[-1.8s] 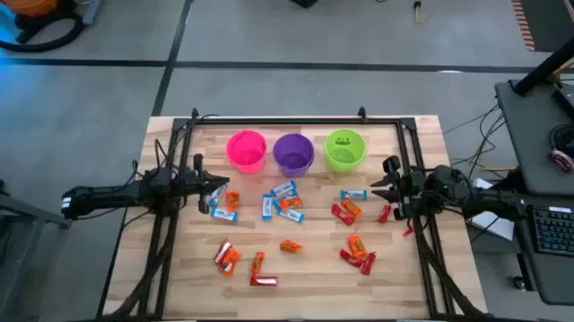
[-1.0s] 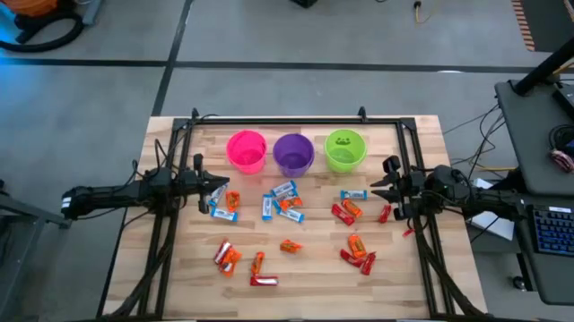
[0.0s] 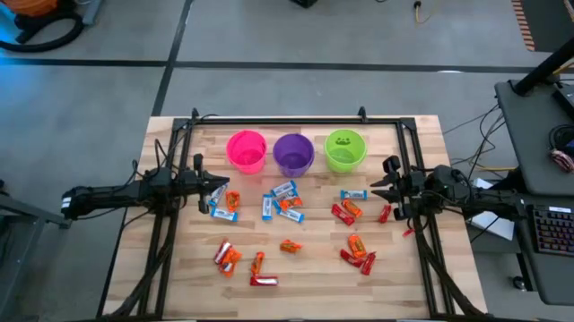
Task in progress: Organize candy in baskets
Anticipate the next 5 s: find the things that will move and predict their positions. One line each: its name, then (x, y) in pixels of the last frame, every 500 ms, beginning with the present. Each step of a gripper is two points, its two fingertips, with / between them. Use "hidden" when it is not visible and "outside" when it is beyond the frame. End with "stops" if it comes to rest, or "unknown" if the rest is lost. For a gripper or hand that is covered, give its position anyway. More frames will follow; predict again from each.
robot's left gripper: (230, 181)/(230, 181) (229, 179)/(229, 179) (197, 150)/(197, 150) (221, 187)/(221, 187) (218, 214)/(218, 214) (223, 213)/(223, 213) (223, 205)/(222, 216) (221, 208)/(220, 220) (220, 209)/(220, 220) (221, 211)/(221, 221) (222, 215)/(222, 219)
robot's right gripper: (366, 193)/(365, 189) (366, 192)/(366, 188) (370, 148)/(370, 146) (361, 156)/(363, 155) (367, 158)/(369, 156) (365, 162)/(368, 160) stops

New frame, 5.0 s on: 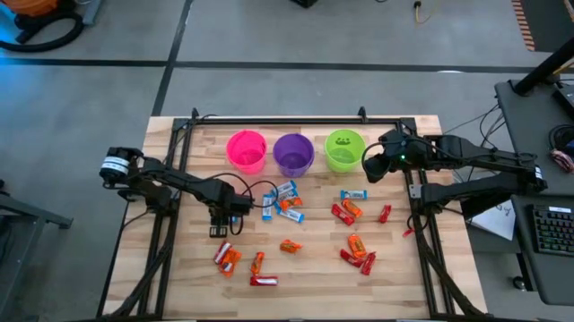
blue and white candy bar: (224, 215) (232, 213) (260, 184) (266, 154) (253, 140) (250, 139) hidden hidden (244, 161) stops
robot's left gripper: (222, 215)/(222, 219) (229, 215)/(228, 219) (262, 184)/(263, 188) (274, 152)/(276, 156) (249, 138)/(251, 141) (246, 141)/(248, 144) (243, 142)/(246, 147) (244, 147)/(248, 153) (254, 138)/(255, 144) (241, 139)/(241, 144) (239, 153)/(239, 158)
robot's right gripper: (365, 162)/(368, 161) (365, 162)/(368, 161) (361, 160)/(364, 158) (359, 159)/(362, 157) (359, 159)/(362, 157) (359, 159)/(362, 157) (359, 159)/(362, 157) (357, 163)/(359, 162) (351, 196)/(353, 195) (349, 216)/(353, 213) (339, 219)/(347, 212)

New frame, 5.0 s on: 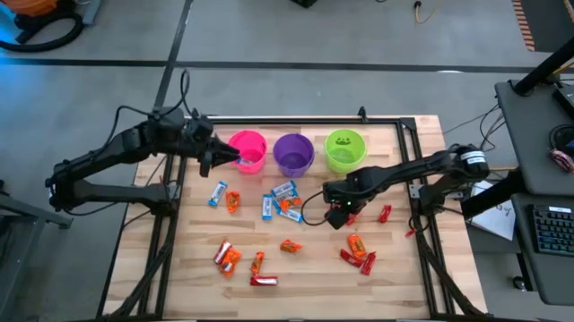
red candy bar: (343, 215) (343, 215) (342, 215) (340, 212) (317, 180) (342, 138) hidden (342, 157) stops
robot's left gripper: (239, 153)/(239, 158) (237, 154)/(238, 158) (235, 156)/(237, 159) (234, 152)/(237, 155) (236, 156)/(239, 160) (238, 158)/(242, 161) (238, 157)/(241, 160) (238, 157)/(241, 160) (224, 169)/(228, 171) (211, 186)/(216, 189) (206, 190)/(215, 196)
robot's right gripper: (339, 219)/(347, 212) (340, 221)/(347, 214) (341, 220)/(345, 216) (337, 216)/(339, 215) (313, 183)/(314, 182) (339, 145)/(341, 144) (348, 144)/(350, 143) (346, 145)/(352, 143) (339, 146)/(346, 143) (335, 137)/(341, 134) (336, 137)/(343, 133)

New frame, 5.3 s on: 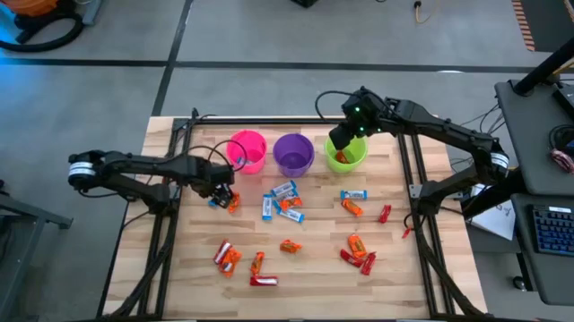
blue and white candy bar: (217, 194) (217, 194) (217, 194) (217, 194) (217, 194) (217, 194) (217, 194) (217, 193) (216, 192) (222, 185) (238, 162)
robot's left gripper: (210, 193)/(219, 198) (211, 194)/(219, 199) (214, 197)/(217, 199) (214, 194)/(215, 195) (213, 193)/(216, 194) (213, 192)/(221, 197) (214, 196)/(217, 198) (215, 193)/(217, 195) (216, 195)/(216, 195) (219, 195)/(219, 195) (239, 163)/(239, 163)
robot's right gripper: (336, 132)/(342, 128) (336, 131)/(342, 127) (336, 131)/(342, 127) (336, 131)/(342, 127) (336, 131)/(342, 127) (335, 132)/(341, 128) (335, 132)/(341, 128) (335, 132)/(341, 128) (335, 132)/(341, 128) (335, 132)/(341, 128) (321, 114)/(325, 108)

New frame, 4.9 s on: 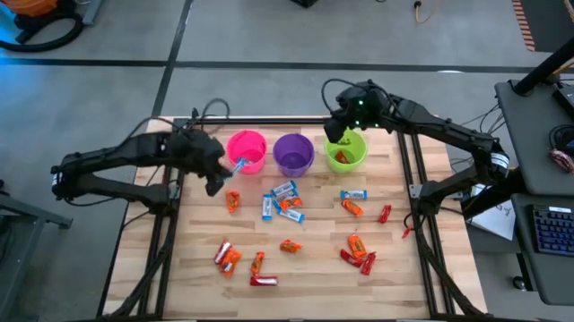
blue and white candy bar: (236, 169) (246, 134) (247, 134) (248, 141) (248, 143) (247, 152) stops
robot's left gripper: (233, 173)/(233, 173) (245, 139)/(245, 139) (245, 140)/(245, 140) (246, 146)/(246, 146) (245, 147)/(245, 147) (244, 146)/(246, 149) (243, 134)/(246, 139) (237, 140)/(239, 144) (243, 161)/(244, 165) (239, 174)/(240, 179) (238, 174)/(240, 178)
robot's right gripper: (324, 119)/(329, 114) (320, 89)/(325, 82) (341, 52)/(347, 46) (341, 47)/(348, 41) (341, 47)/(348, 41) (337, 51)/(343, 45) (317, 76)/(321, 69) (310, 150)/(312, 143) (311, 198)/(311, 189) (302, 206)/(302, 196) (296, 211)/(296, 200)

